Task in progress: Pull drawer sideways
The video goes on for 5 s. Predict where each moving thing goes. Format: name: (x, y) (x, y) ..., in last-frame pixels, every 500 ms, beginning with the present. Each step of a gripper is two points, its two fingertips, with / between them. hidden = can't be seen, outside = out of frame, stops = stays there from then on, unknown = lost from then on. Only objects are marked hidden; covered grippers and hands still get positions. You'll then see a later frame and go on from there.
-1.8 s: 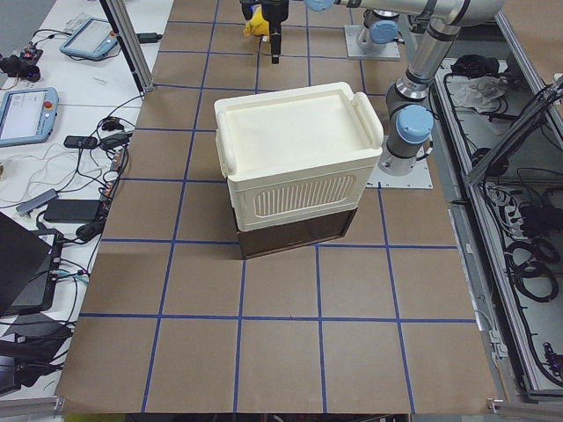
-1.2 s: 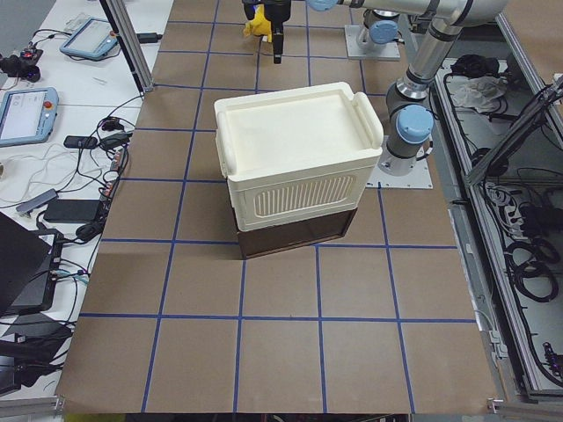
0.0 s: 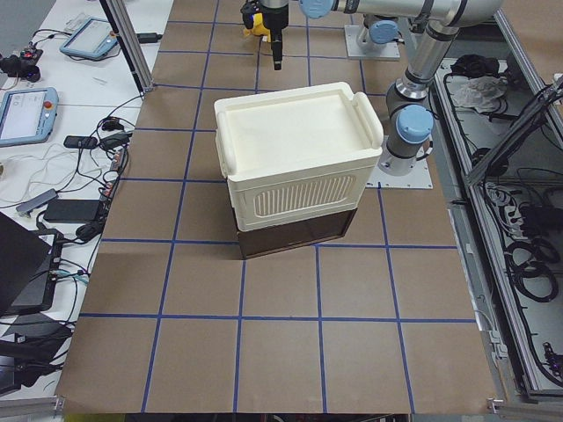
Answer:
black robot gripper: (278, 69)/(278, 64) (281, 87)/(281, 81) (280, 101)/(280, 95) (278, 113)/(277, 108) (275, 124)/(274, 118) (273, 131)/(272, 126) (271, 136)/(270, 131) (270, 138)/(269, 134) stops

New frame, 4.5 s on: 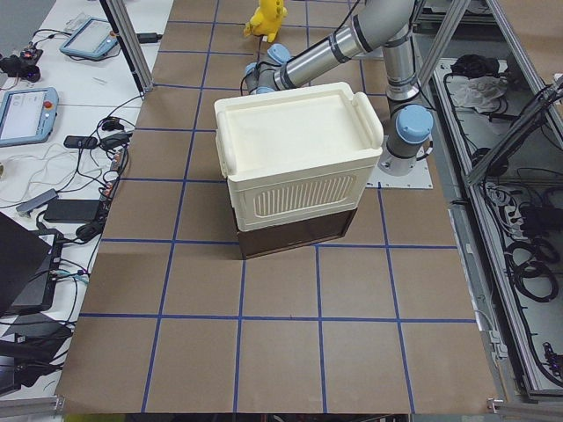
black robot gripper: (270, 139)/(269, 135) (270, 139)/(269, 136) (270, 139)/(269, 137) (271, 137)/(270, 136) (271, 135)/(271, 133) (272, 132)/(271, 130) (273, 129)/(272, 127) (273, 127)/(272, 125) stops

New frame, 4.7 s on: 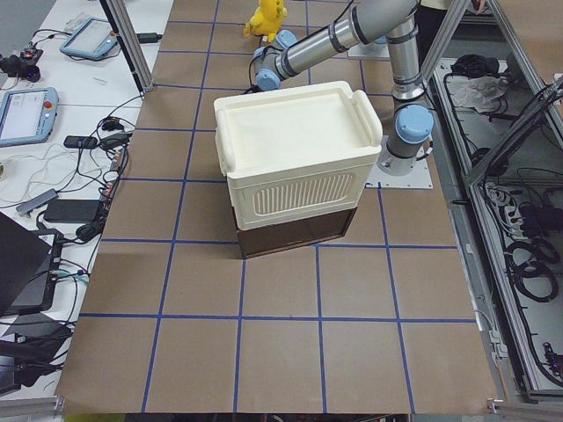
black robot gripper: (274, 123)/(273, 121) (274, 122)/(273, 120) (274, 121)/(273, 119) (274, 120)/(274, 118) (275, 119)/(274, 117) (276, 115)/(275, 111) (279, 105)/(278, 100) (285, 90)/(284, 84) (288, 75)/(287, 69) (285, 66)/(285, 60) (283, 57)/(283, 52)

